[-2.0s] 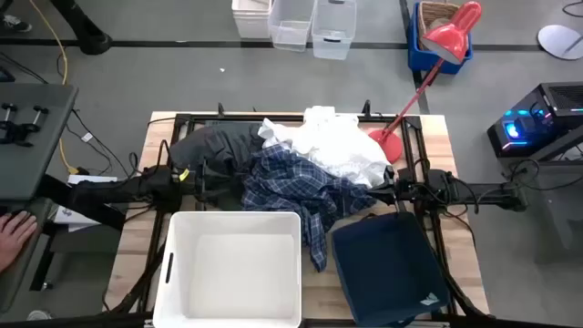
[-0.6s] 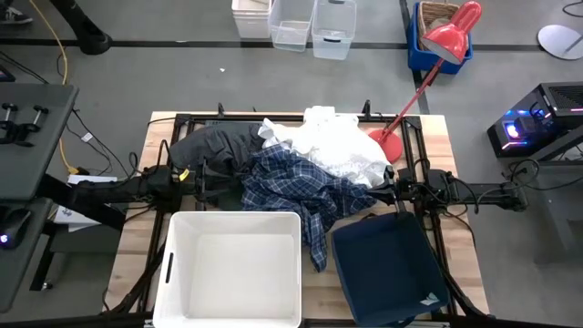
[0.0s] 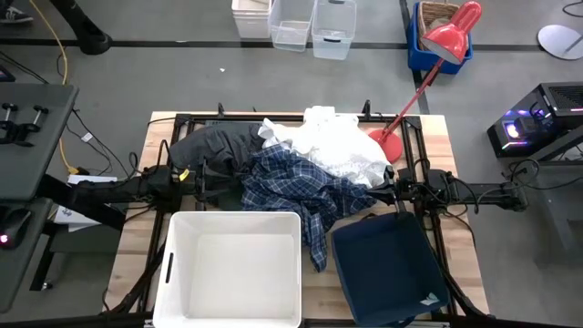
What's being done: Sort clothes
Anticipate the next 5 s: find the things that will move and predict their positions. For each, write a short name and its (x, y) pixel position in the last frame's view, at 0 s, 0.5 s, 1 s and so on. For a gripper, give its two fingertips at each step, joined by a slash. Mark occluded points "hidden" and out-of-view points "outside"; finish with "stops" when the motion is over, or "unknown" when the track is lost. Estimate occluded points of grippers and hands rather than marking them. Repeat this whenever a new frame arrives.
dark gray garment: (217, 159) (217, 159) (217, 159) (217, 159) (217, 159) (217, 159) (217, 159) (217, 160) (215, 164) (206, 183) (198, 202)
robot's left gripper: (230, 179)/(230, 191) (230, 179)/(230, 191) (229, 176)/(230, 188) (198, 133)/(197, 143) (220, 118)/(226, 125) (223, 144)/(231, 149) (208, 147)/(218, 152) (226, 151)/(234, 157) (235, 158)/(235, 158) (225, 125)/(225, 125) (166, 134)/(166, 134)

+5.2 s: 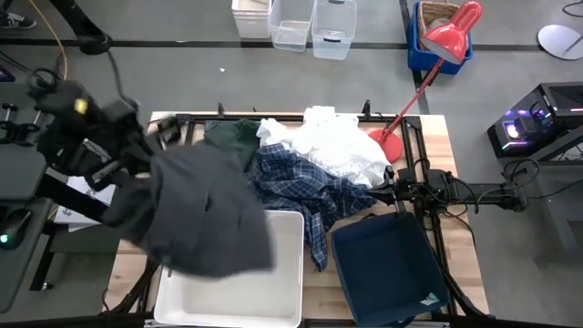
dark gray garment: (194, 210) (220, 241) (240, 267) (239, 268) (238, 267) (237, 261) (237, 254) stops
blue plaid shirt: (302, 193) (302, 193) (302, 193) (302, 193) (302, 194) (303, 197) (305, 199) (273, 206) (219, 214) (165, 223) (175, 236)
white plastic bin: (232, 267) (232, 267) (232, 267) (231, 266) (230, 264) (230, 261) (229, 257) stops
robot's left gripper: (173, 170)/(173, 170) (222, 231)/(222, 232) (246, 239)/(243, 246) (287, 184)/(288, 197) (294, 176)/(297, 188) (299, 177)/(304, 187) (290, 181)/(295, 192) (292, 191)/(292, 192) (263, 137)/(263, 137) (65, 145)/(65, 145) (223, 229)/(223, 229)

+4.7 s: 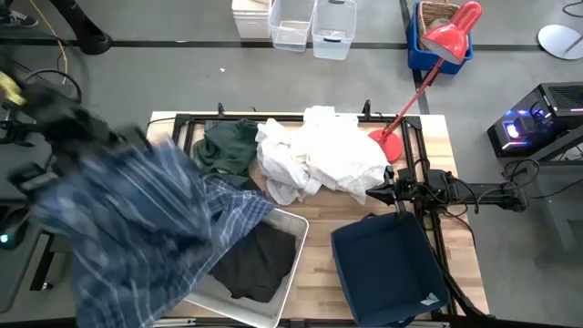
blue plaid shirt: (144, 226) (195, 242) (228, 253) stops
robot's left gripper: (92, 198)/(92, 198) (242, 244)/(242, 244) (260, 269)/(258, 278) (271, 213)/(271, 229) (257, 178)/(266, 184) (254, 199)/(263, 202) (271, 217)/(271, 218) (267, 216)/(267, 216) (238, 204)/(238, 204) (218, 160)/(219, 160) (224, 181)/(231, 183)

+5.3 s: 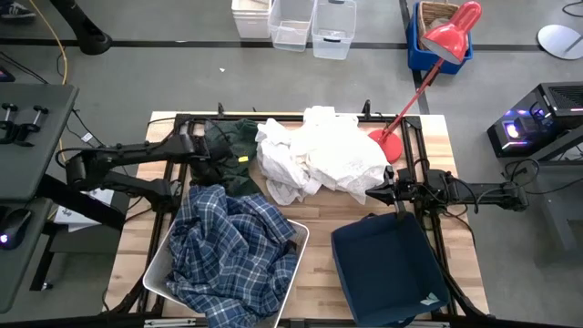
dark gray garment: (236, 257) hidden hidden hidden hidden hidden (240, 246) stops
blue plaid shirt: (230, 256) (219, 263) (212, 272) (214, 275) (221, 274) (230, 273) (242, 264) (246, 256) stops
white plastic bin: (228, 261) (214, 271) (208, 282) (209, 274) (213, 271) (218, 269) (228, 257) (234, 247) stops
robot's left gripper: (221, 201)/(229, 202) (230, 219)/(230, 219) (222, 225)/(222, 225) (202, 236)/(202, 236) (205, 276)/(205, 276) (225, 289)/(225, 289) (241, 274)/(241, 276) (231, 256)/(233, 267) (229, 152)/(236, 161) (225, 138)/(233, 143) (225, 148)/(234, 152)

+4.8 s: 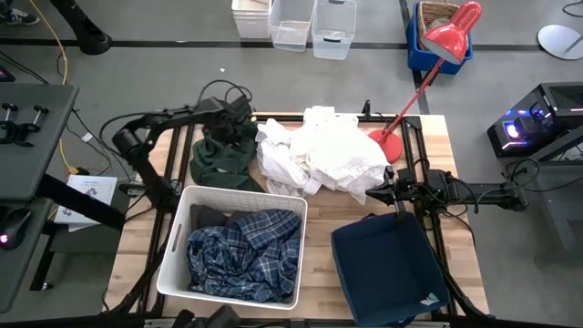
dark green garment: (225, 159) (225, 159) (211, 164) (198, 168) (195, 181) (209, 209) (222, 237) (226, 255) stops
robot's left gripper: (226, 144)/(235, 149) (232, 157)/(233, 158) (229, 136)/(229, 136) (213, 108)/(213, 108) (133, 146)/(133, 146) (232, 175)/(232, 175) (206, 217)/(206, 217) (226, 250)/(226, 251) (242, 247)/(240, 258) (238, 175)/(234, 190) (234, 111)/(240, 123)

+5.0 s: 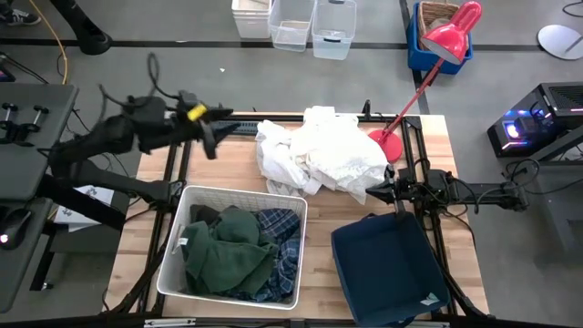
small white garment: (346, 157) (348, 159) (348, 159) (348, 159) (349, 162) (350, 161) (380, 201) (394, 250) (385, 262) (377, 258) (370, 254)
navy fabric bin: (390, 269) (390, 269) (390, 269) (390, 269) (390, 268) (390, 267) (390, 267) (390, 267) (388, 264) (385, 260) (379, 251)
robot's left gripper: (234, 111)/(240, 123) (247, 107)/(254, 115) (229, 101)/(237, 110) (227, 111)/(236, 120) (229, 114)/(237, 123) (229, 114)/(237, 123) (230, 107)/(237, 116) (229, 104)/(237, 112) stops
robot's right gripper: (366, 190)/(366, 190) (393, 140)/(393, 140) (333, 136)/(336, 133) (317, 147)/(331, 139) (328, 164)/(337, 156) (335, 143)/(336, 143) (414, 150)/(414, 150) (402, 236)/(402, 236) (387, 282)/(387, 281) (358, 230)/(359, 230) (353, 215)/(353, 215)

